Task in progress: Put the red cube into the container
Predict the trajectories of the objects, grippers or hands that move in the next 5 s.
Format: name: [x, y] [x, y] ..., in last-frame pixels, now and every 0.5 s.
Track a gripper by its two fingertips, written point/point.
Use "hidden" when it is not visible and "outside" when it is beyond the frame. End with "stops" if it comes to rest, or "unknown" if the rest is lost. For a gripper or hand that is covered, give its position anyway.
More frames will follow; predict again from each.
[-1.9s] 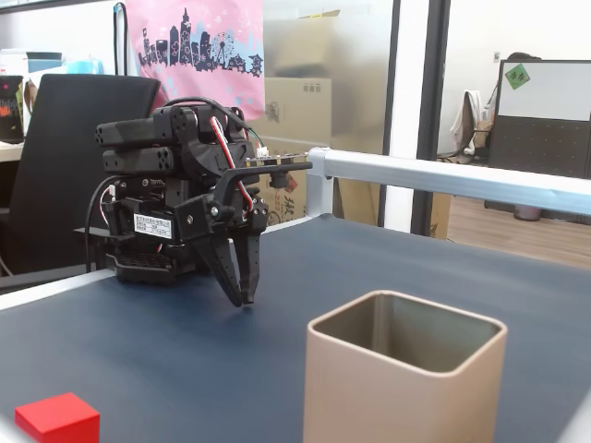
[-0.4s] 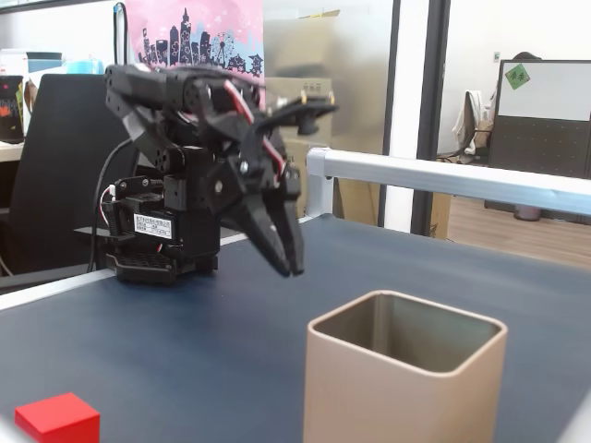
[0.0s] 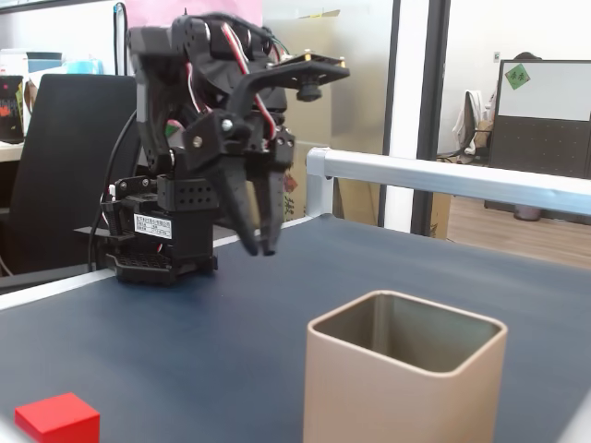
red cube: [58, 433] [58, 433] [58, 433] [58, 433] [58, 433] [56, 433] [72, 415] [163, 327] [282, 240] [376, 221] [401, 259]
black gripper: [253, 254]/[269, 254] [137, 264]/[182, 267] [13, 299]/[170, 293] [4, 366]/[165, 362] [3, 411]/[169, 406] [8, 425]/[139, 428] [31, 411]/[111, 426] [131, 332]/[202, 342] [258, 248]/[323, 257] [357, 231]/[421, 235] [383, 272]/[447, 270]

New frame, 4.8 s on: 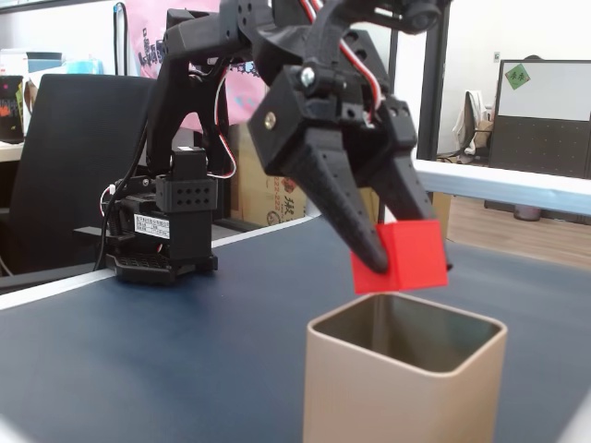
red cube: [399, 257] [404, 264] [409, 271] hidden hidden hidden hidden hidden hidden hidden hidden
black gripper: [380, 269]/[445, 268] [386, 277]/[451, 274] [391, 285]/[456, 280] [393, 292]/[476, 275] [399, 291]/[492, 267] [414, 264]/[484, 245] [414, 215]/[429, 214] [343, 232]/[352, 230] [298, 265]/[308, 262] [253, 298]/[264, 294] [239, 305]/[250, 302]

